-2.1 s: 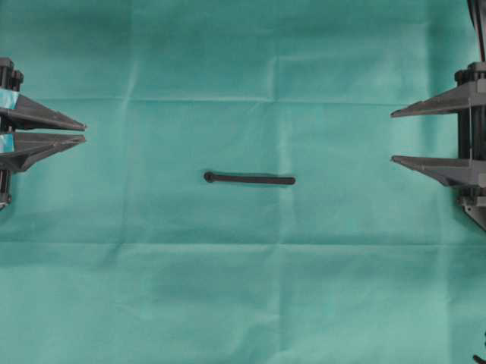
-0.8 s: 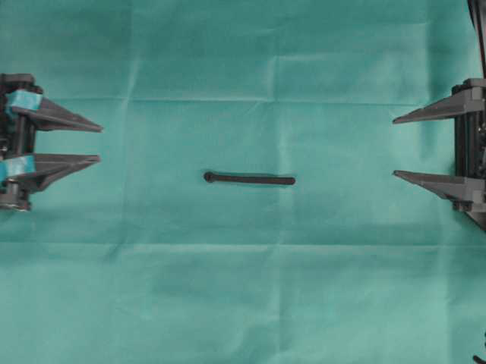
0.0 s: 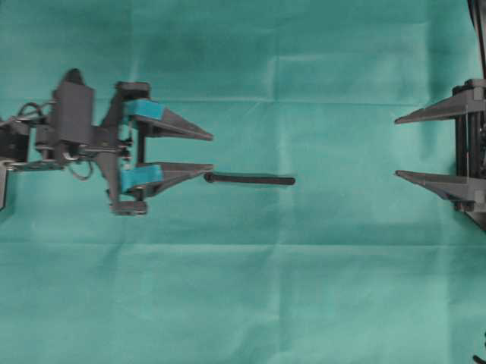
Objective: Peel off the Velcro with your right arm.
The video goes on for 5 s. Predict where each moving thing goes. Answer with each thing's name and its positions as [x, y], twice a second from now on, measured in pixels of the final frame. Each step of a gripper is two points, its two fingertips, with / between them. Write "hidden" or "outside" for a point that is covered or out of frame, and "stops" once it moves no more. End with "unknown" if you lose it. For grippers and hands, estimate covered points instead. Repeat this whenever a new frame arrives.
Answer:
black Velcro strap: [249, 179] [249, 179] [249, 179] [249, 179] [249, 179] [248, 180] [248, 177] [252, 170] [242, 151] [226, 138] [221, 133]
robot's left gripper: [216, 136]/[214, 175] [241, 139]/[241, 180] [241, 150]/[240, 194] [241, 164]/[241, 205] [245, 172]/[246, 209] [242, 173]/[243, 208] [234, 187]/[234, 191] [242, 176]/[242, 181] [224, 159]/[224, 165] [205, 148]/[206, 153] [205, 145]/[206, 150]
robot's right gripper: [406, 176]/[403, 123] [407, 176]/[404, 123] [407, 176]/[404, 124] [407, 177]/[403, 125] [408, 178]/[405, 126] [409, 178]/[405, 126] [409, 178]/[405, 126] [412, 177]/[409, 125] [423, 179]/[422, 119] [387, 170]/[390, 111] [335, 153]/[340, 100]

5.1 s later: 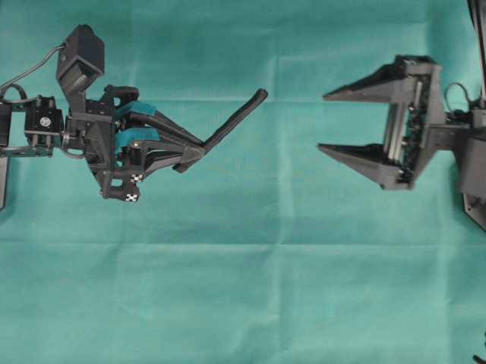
robot's right gripper: [328, 150]/[333, 97] [295, 134]/[300, 82] [277, 134]/[282, 82] [270, 134]/[274, 82] [265, 136]/[270, 84] [264, 137]/[268, 86] [264, 137]/[268, 86] [265, 137]/[269, 86] [264, 138]/[267, 88] [263, 139]/[266, 90] [265, 120]/[266, 107]

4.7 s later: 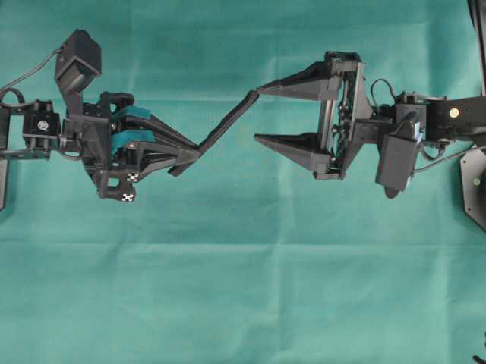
robot's right gripper: [264, 130]/[265, 99] [265, 121]/[266, 109] [265, 119]/[266, 112] [264, 118]/[265, 111] [262, 116]/[263, 108] [261, 115]/[262, 107] [254, 115]/[254, 107] [252, 107]/[252, 105] [253, 105]/[253, 105] [252, 108]/[252, 108] [248, 126]/[248, 126]

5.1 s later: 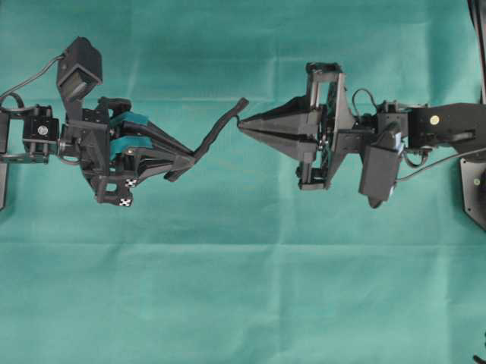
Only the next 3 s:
black Velcro strap: [210, 139] [210, 139] [213, 142] [213, 147] [213, 154] [213, 161] [213, 169]
robot's right gripper: [247, 130]/[247, 130] [239, 141]/[239, 141] [227, 153]/[227, 153] [214, 165]/[214, 165] [206, 171]/[206, 171] [204, 190]/[204, 190] [210, 220]/[210, 220]

